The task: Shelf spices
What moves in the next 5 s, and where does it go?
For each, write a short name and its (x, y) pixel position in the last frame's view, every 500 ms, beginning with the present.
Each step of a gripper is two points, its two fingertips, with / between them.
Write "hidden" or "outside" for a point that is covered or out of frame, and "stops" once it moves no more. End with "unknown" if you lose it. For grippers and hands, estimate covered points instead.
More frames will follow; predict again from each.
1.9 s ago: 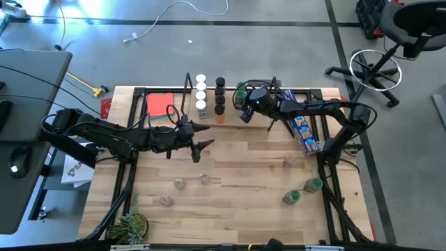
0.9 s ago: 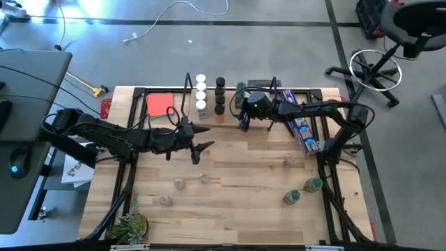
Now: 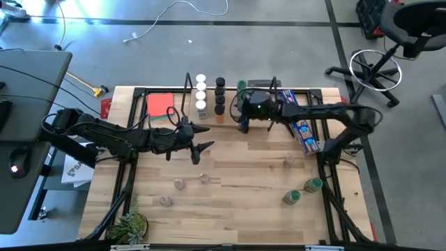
robot's right gripper: (230, 115)/(233, 106) (251, 79)/(254, 70) (243, 77)/(245, 69) (243, 83)/(245, 75) (254, 89)/(257, 81) (248, 105)/(249, 98) (245, 104)/(246, 96) (245, 104)/(247, 97) (256, 119)/(257, 110) (277, 179)/(275, 169) (296, 205)/(297, 191)

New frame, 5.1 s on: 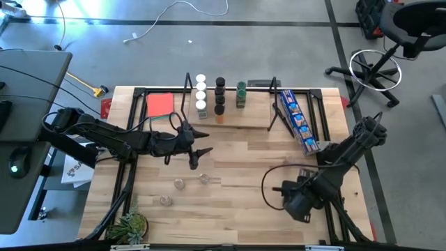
green-capped spice jar: hidden (292, 197) hidden hidden (302, 176) stops
robot's left gripper: (210, 135)/(213, 148) (208, 139)/(211, 151) (208, 140)/(211, 153) (207, 140)/(211, 153) (208, 140)/(211, 153) (208, 140)/(211, 153) (208, 140)/(211, 153) (206, 145)/(209, 157) (202, 146)/(206, 158) stops
robot's right gripper: (297, 206)/(299, 191) (293, 198)/(301, 184) (293, 200)/(300, 187) (300, 195)/(303, 180) (316, 189)/(319, 175) (314, 190)/(316, 179) (297, 188)/(299, 179) (251, 159)/(251, 150) (239, 149)/(239, 140) (244, 144)/(243, 130) (239, 148)/(240, 135)

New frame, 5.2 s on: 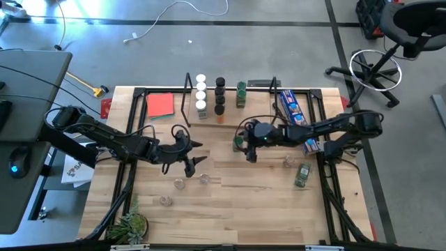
green-capped spice jar: (238, 144) (237, 144) (236, 120) (240, 113) (241, 111) (240, 112) (240, 112) (240, 111) stops
robot's right gripper: (236, 148)/(238, 135) (234, 146)/(235, 136) (231, 122)/(233, 113) (237, 114)/(238, 106) (237, 113)/(239, 104) (236, 115)/(237, 104) (235, 108)/(236, 96) (235, 129)/(236, 120) (237, 120)/(238, 114) (235, 122)/(236, 117) (232, 118)/(233, 113)

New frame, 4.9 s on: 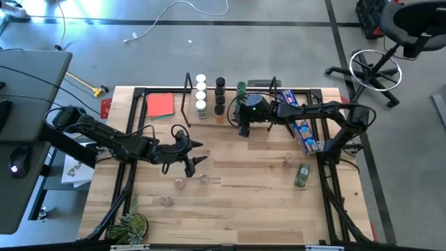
green-capped spice jar: (302, 175) (302, 175) (302, 175) hidden hidden hidden hidden (247, 175) stops
robot's left gripper: (203, 145)/(207, 157) (203, 145)/(207, 157) (203, 145)/(207, 157) (204, 144)/(208, 156) (205, 144)/(209, 156) (205, 144)/(209, 156) (205, 144)/(209, 156) (214, 154)/(213, 168) (243, 164)/(237, 179) (252, 169)/(245, 184) (251, 172)/(247, 182)
robot's right gripper: (231, 120)/(233, 114) (232, 117)/(234, 111) (233, 118)/(235, 112) (285, 172)/(283, 165) (308, 184)/(297, 173) (309, 177)/(297, 169) (290, 182)/(283, 177) (253, 182)/(247, 175) (251, 179)/(244, 173) stops

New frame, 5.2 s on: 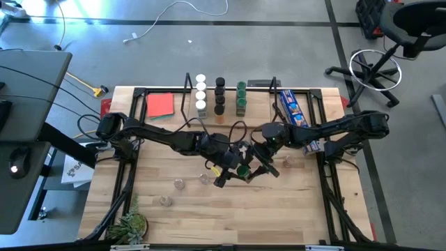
green-capped spice jar: (245, 173) (243, 147) (241, 122) (241, 116) stops
robot's left gripper: (250, 172)/(245, 181) (240, 148)/(239, 157) (243, 116)/(245, 125) (243, 111)/(244, 120) (244, 114)/(245, 122) (244, 111)/(246, 122) (245, 111)/(247, 122) (247, 109)/(248, 120) (249, 103)/(251, 115) (223, 103)/(227, 116) (217, 113)/(222, 127)
robot's right gripper: (247, 177)/(240, 169) (258, 158)/(257, 146) (265, 143)/(268, 130) (253, 144)/(257, 131) (247, 146)/(250, 133) (246, 146)/(250, 133) (245, 144)/(249, 131) (245, 143)/(249, 130) (245, 141)/(248, 128) (239, 137)/(241, 130) (241, 132)/(242, 125)

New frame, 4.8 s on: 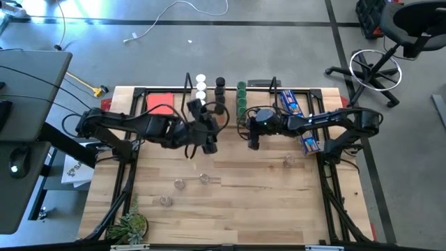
robot's left gripper: (218, 111)/(222, 125) (217, 113)/(222, 127) (217, 113)/(222, 128) (217, 114)/(222, 128) (210, 121)/(216, 134) (208, 126)/(214, 138) stops
robot's right gripper: (240, 133)/(241, 126) (241, 130)/(242, 123) (240, 127)/(241, 120) (239, 132)/(240, 126) (278, 157)/(277, 149) (292, 162)/(294, 149) (287, 165)/(289, 153) (284, 165)/(285, 159) (258, 120)/(260, 113) (257, 93)/(258, 87) (257, 98)/(257, 92)

